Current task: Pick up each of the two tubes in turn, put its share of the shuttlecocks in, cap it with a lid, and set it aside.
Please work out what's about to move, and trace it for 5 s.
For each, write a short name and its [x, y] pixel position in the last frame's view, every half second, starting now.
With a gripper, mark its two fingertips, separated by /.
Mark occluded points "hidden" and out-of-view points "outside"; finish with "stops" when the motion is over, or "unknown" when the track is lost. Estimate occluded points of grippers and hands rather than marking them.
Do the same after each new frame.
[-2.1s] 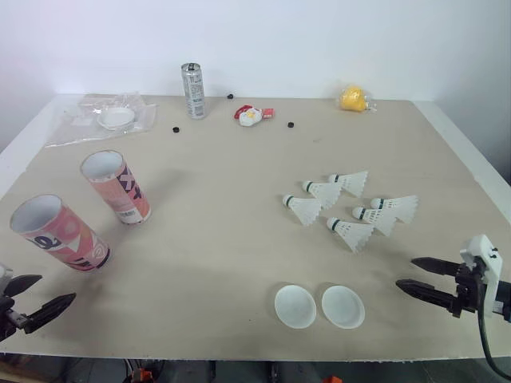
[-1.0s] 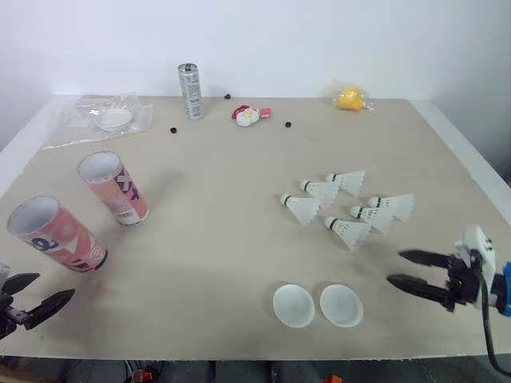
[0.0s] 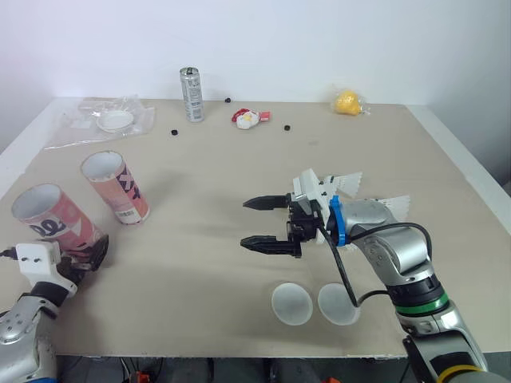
pink tube with round lettering: [61, 223] [60, 221] [70, 234] [103, 258] [134, 266] [137, 269] [144, 266] [146, 266] [160, 260] [167, 256] [170, 253]
white shuttlecock: [349, 233] [349, 233] [349, 233] [349, 233] [349, 233] [349, 233] [349, 233] [346, 231] [280, 226] [220, 238] [177, 250]
left gripper: [67, 234]/[108, 235] [67, 230]/[108, 230] [74, 245]/[106, 252] [89, 269]/[113, 288] [105, 270]/[115, 298] [106, 274]/[116, 302] [114, 271]/[125, 299] [118, 271]/[128, 299] [133, 265]/[143, 293] [140, 261]/[150, 287] [144, 258]/[154, 284]
right gripper: [243, 205]/[240, 243] [243, 204]/[240, 242] [257, 208]/[252, 246] [300, 218]/[285, 252] [351, 228]/[323, 255] [365, 255]/[336, 278] [356, 240]/[319, 253] [346, 236]/[331, 242] [281, 235]/[275, 240] [231, 224]/[227, 255] [220, 215]/[213, 263]

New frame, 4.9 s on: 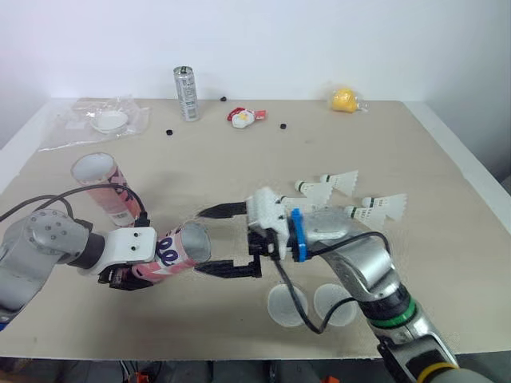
white shuttlecock: [301, 209] [301, 209] [292, 207] [287, 207] [250, 223] [197, 238] [189, 247] stops
white shuttlecock: [370, 217] [370, 217] [370, 217] [370, 217] [370, 217] [370, 217] [370, 217] [370, 217] [370, 217] [359, 211] [324, 195]
right gripper: [197, 215]/[194, 269] [313, 216]/[287, 239] [295, 210]/[266, 224] [283, 209]/[275, 210] [248, 231]/[244, 235] [207, 239]/[202, 250] [246, 199]/[232, 238] [381, 221]/[354, 239] [385, 221]/[355, 237] [365, 217]/[336, 223] [315, 201]/[306, 206]

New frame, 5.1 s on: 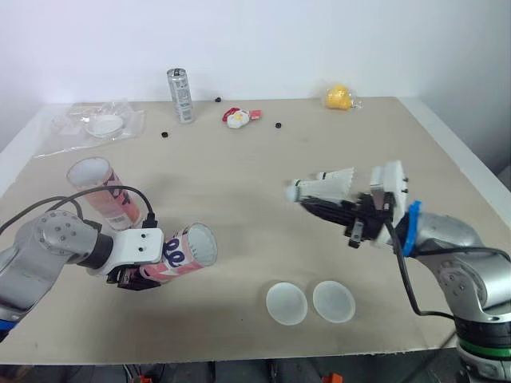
pink tube with round lettering: [178, 253] [180, 252] [182, 252] [183, 251] [198, 230] [214, 210] [229, 200] [244, 208] stops
white shuttlecock: [192, 247] [212, 235] [204, 246] hidden hidden hidden [230, 186] [243, 197] stops
white shuttlecock: [317, 191] [213, 234] [206, 244] [196, 246] [207, 220] [219, 195] [230, 184] [243, 195] stops
white round plastic lid: [291, 306] [291, 306] [291, 306] [291, 306] [291, 306] [291, 306] [291, 304] [291, 299] [294, 296] [266, 259] [244, 165]
left gripper: [151, 258]/[161, 285] [153, 256]/[164, 282] [155, 255]/[165, 282] [156, 255]/[166, 282] [183, 238]/[195, 264] [210, 221]/[224, 245] [230, 212]/[248, 234] [241, 214]/[263, 231] stops
right gripper: [305, 198]/[300, 203] [206, 248]/[203, 253] [218, 205]/[219, 216] [191, 242]/[192, 247] [225, 233]/[228, 247] [260, 223]/[263, 247] [278, 230]/[285, 262] [273, 259]/[287, 300] [281, 270]/[287, 286] [255, 234]/[255, 239] [241, 144]/[239, 150]

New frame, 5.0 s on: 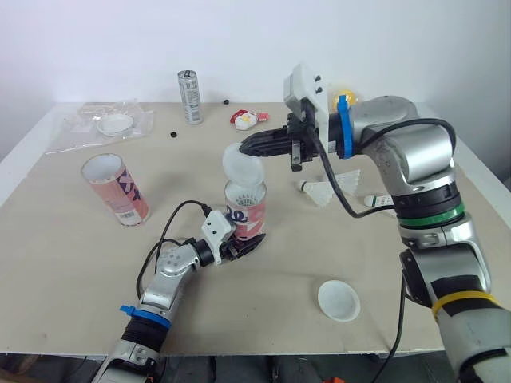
white round plastic lid: [244, 165] [248, 181] [244, 186] [245, 184] [245, 184] [248, 189] stops
right gripper: [241, 144]/[239, 150] [246, 164]/[244, 170] [240, 166]/[238, 173] [240, 164]/[239, 170] [240, 163]/[239, 170] [243, 171]/[242, 177] stops

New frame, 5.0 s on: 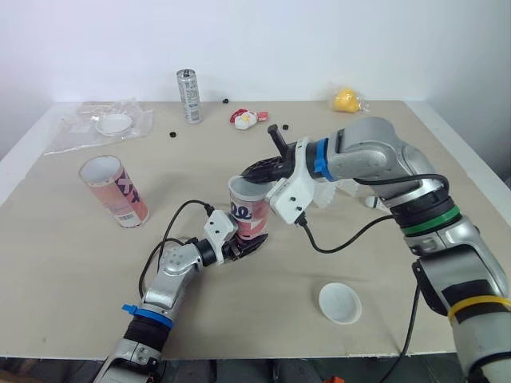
pink tube with round lettering: [250, 211] [254, 211] [255, 210] [253, 211] [257, 213] [259, 216] [245, 224] [250, 222] [264, 216] [337, 194] [479, 184]
white round plastic lid: [250, 188] [256, 187] [256, 188] [254, 189] [258, 191] [261, 193] [244, 203] [251, 201] [267, 196] [354, 167] [509, 147]
left gripper: [246, 216]/[268, 234] [248, 217]/[270, 235] [248, 217]/[271, 235] [248, 218]/[270, 237] [249, 219]/[272, 239] [248, 218]/[277, 244] [235, 229]/[258, 260] [232, 243]/[239, 279] [236, 229]/[244, 266] [258, 175]/[275, 214] [348, 176]/[369, 219]
right gripper: [240, 174]/[244, 179] [231, 135]/[245, 180] [246, 173]/[247, 177] [245, 190]/[247, 194] [250, 174]/[251, 183] [257, 136]/[256, 165] [287, 205]/[282, 243] [264, 227]/[246, 257] [271, 223]/[248, 246] [329, 208]/[304, 218] [461, 193]/[438, 195]

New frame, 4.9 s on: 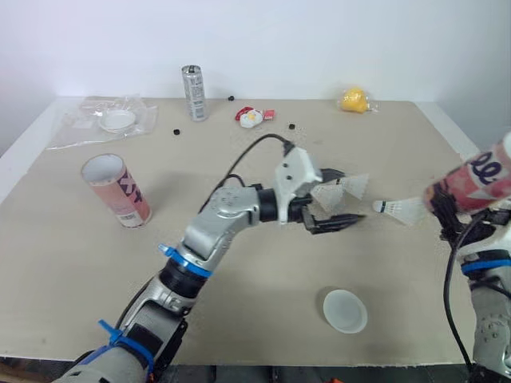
pink tube with round lettering: [477, 178] [490, 210] [492, 222] [486, 220] [483, 219] stops
pink tube with X lettering: [116, 188] [116, 188] [116, 188] [116, 188] [116, 188] [118, 186] [118, 184] [119, 184] [120, 183] [128, 192] [148, 215]
white round plastic lid: [509, 147] hidden hidden [509, 190] stops
left gripper: [346, 174]/[366, 216] [358, 186]/[377, 229] [307, 196]/[330, 229] [214, 204]/[245, 222] [133, 222]/[171, 222] [114, 203]/[151, 203] [117, 194]/[151, 192] [119, 194]/[149, 191] [120, 194]/[150, 191] [125, 201]/[151, 202] [137, 219]/[154, 232]
right gripper: [458, 188]/[435, 188] [472, 216]/[447, 220] [413, 219]/[390, 232] [304, 206]/[286, 233] [242, 200]/[228, 233] [228, 196]/[215, 228] [230, 188]/[214, 217] [230, 188]/[214, 217] [230, 189]/[214, 218] [244, 190]/[225, 216] [278, 194]/[253, 210]

